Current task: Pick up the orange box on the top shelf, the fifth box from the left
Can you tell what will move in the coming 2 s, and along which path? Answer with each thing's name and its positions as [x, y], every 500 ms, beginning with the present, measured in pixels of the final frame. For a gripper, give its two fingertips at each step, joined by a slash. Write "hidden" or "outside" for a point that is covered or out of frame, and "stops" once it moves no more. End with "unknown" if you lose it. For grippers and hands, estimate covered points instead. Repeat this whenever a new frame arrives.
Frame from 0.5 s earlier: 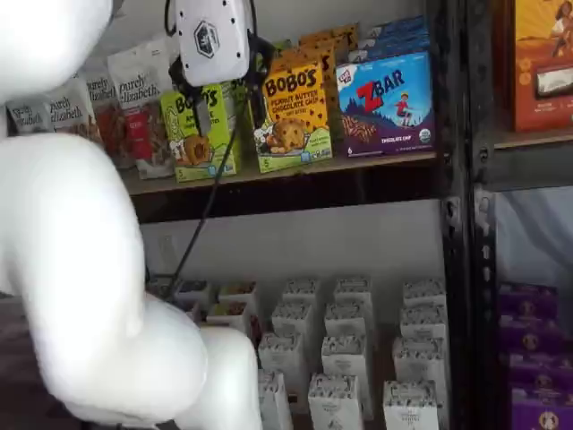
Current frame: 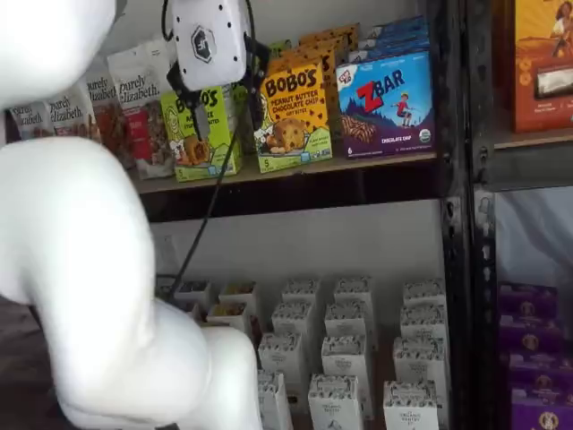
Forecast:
white gripper with black fingers: [201, 141]/[256, 130] [202, 135]/[256, 125] [214, 115]/[264, 101] [227, 95]/[275, 80] [241, 82]/[285, 65]

